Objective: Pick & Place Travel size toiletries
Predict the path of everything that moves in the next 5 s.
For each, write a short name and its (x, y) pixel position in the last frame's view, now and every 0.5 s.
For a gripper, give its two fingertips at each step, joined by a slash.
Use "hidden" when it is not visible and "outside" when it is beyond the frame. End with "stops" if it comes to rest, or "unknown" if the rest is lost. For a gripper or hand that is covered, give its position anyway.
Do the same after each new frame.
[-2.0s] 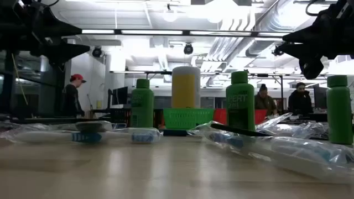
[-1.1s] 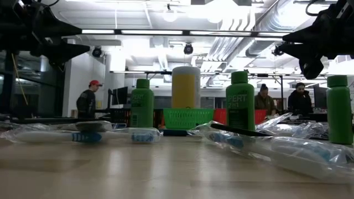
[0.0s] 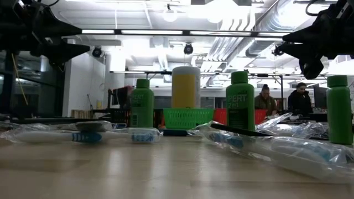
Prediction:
robot's right gripper: (282, 42)/(279, 50) (286, 20)/(282, 31) outside/(294, 4) outside outside/(338, 22) outside/(325, 63) outside/(320, 77) outside/(321, 88) outside/(319, 90) outside/(319, 95) (346, 90)/(329, 93)

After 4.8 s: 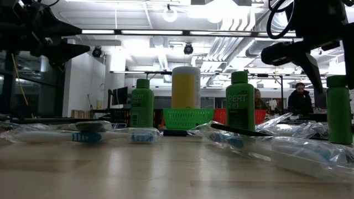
green travel shampoo bottle: (339, 110) (335, 101) (269, 53) (249, 69) (230, 84) (218, 98) (223, 99) (228, 100) (228, 103) hidden hidden
robot's right gripper: (352, 90)/(325, 94) (336, 76)/(321, 79) (271, 37)/(268, 40) (245, 51)/(248, 53) (230, 77)/(234, 77) (216, 93)/(221, 94) (215, 95)/(219, 96) (229, 93)/(231, 93) (229, 96)/(229, 95) (231, 101)/(230, 101) (235, 106)/(234, 106)

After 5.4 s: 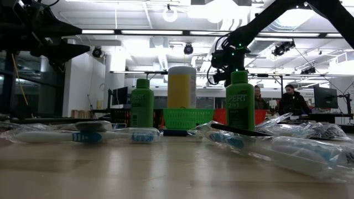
robot's right gripper: (235, 106)/(234, 106) (236, 107)/(235, 106) (237, 101)/(235, 100) (235, 83)/(237, 82) (239, 61)/(240, 66) (250, 50)/(251, 59) (261, 36)/(261, 48) (282, 21)/(282, 35) (349, 9)/(344, 24) outside outside

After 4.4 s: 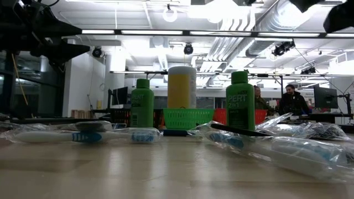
green travel shampoo bottle: hidden hidden hidden hidden hidden (315, 53) (265, 63) hidden hidden hidden hidden
robot's right gripper: outside outside outside outside outside (296, 38)/(295, 41) (249, 61)/(250, 62) (236, 88)/(238, 88) (239, 99)/(242, 98) (239, 99)/(243, 99) (241, 99)/(245, 99)

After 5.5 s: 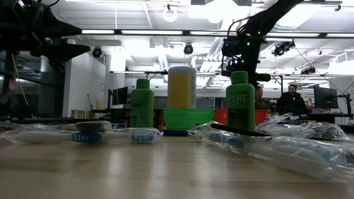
green travel shampoo bottle: (240, 105) (240, 105) (240, 105) (240, 105) (240, 105) (240, 105) (240, 105) (240, 105) (240, 105) (240, 105) (236, 96)
robot's right gripper: (240, 100)/(244, 100) (240, 103)/(246, 103) (239, 100)/(247, 100) (238, 77)/(245, 80) (238, 47)/(241, 52) (259, 33)/(257, 41) (272, 28)/(264, 40) (248, 49)/(240, 64) (241, 74)/(237, 87) (233, 83)/(233, 93) (230, 77)/(231, 82)

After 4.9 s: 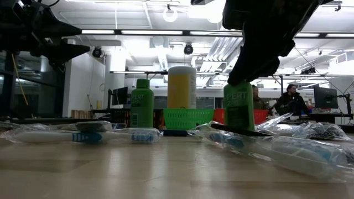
green travel shampoo bottle: (239, 103) (226, 76) (224, 74) (228, 90) (232, 103) (233, 107) (234, 108) (235, 110) stops
robot's right gripper: (232, 83)/(232, 88) (217, 53)/(220, 57) (220, 64)/(223, 65) (227, 87)/(230, 87) (229, 96)/(233, 96) (232, 99)/(236, 99) (233, 100)/(237, 100) (232, 103)/(237, 103) stops

